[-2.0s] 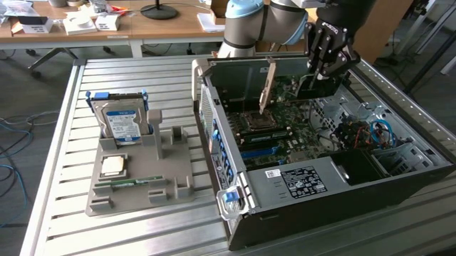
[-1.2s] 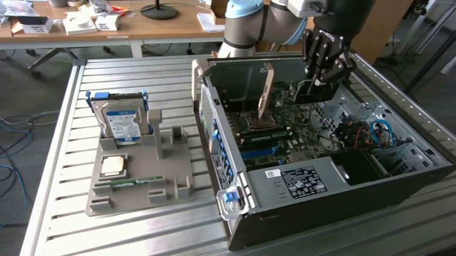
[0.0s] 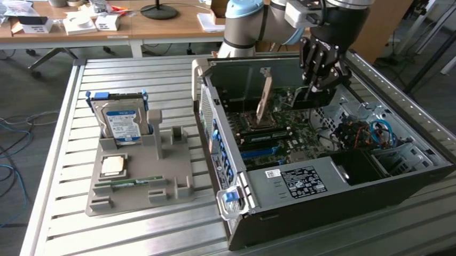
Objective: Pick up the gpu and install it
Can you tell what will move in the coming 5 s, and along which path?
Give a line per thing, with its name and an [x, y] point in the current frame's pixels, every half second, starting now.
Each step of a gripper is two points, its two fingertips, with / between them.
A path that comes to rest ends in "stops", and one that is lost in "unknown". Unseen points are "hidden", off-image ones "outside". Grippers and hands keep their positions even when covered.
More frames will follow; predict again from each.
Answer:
graphics card: [294, 99] [293, 102] [291, 103] [291, 104] [291, 104] [290, 105] [289, 107] [288, 109] [287, 111] [286, 113] [284, 116]
gripper: [305, 92]/[309, 97] [304, 95]/[308, 100] [303, 96]/[307, 102] [303, 97]/[307, 102] [303, 97]/[306, 102] [302, 97]/[306, 102] [302, 97]/[305, 102] [300, 100]/[304, 105] [299, 103]/[303, 109] [298, 107]/[301, 112] [296, 110]/[300, 115]

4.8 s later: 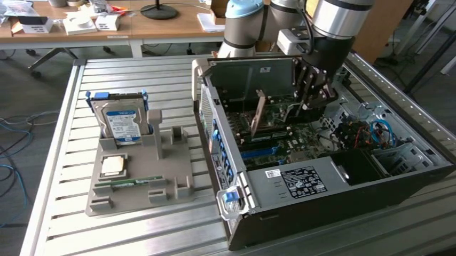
graphics card: [284, 114] [283, 118] [282, 119] [281, 120] [280, 121] [277, 122] [275, 122] [274, 122] [273, 124] [272, 126] [271, 127]
gripper: [297, 109]/[300, 114] [295, 112]/[299, 117] [294, 114]/[298, 120] [294, 115]/[298, 120] [293, 115]/[296, 120] [290, 116]/[293, 121] [287, 116]/[290, 121] [287, 116]/[290, 121] [286, 118]/[289, 123] [285, 120]/[288, 125] [285, 122]/[288, 127]

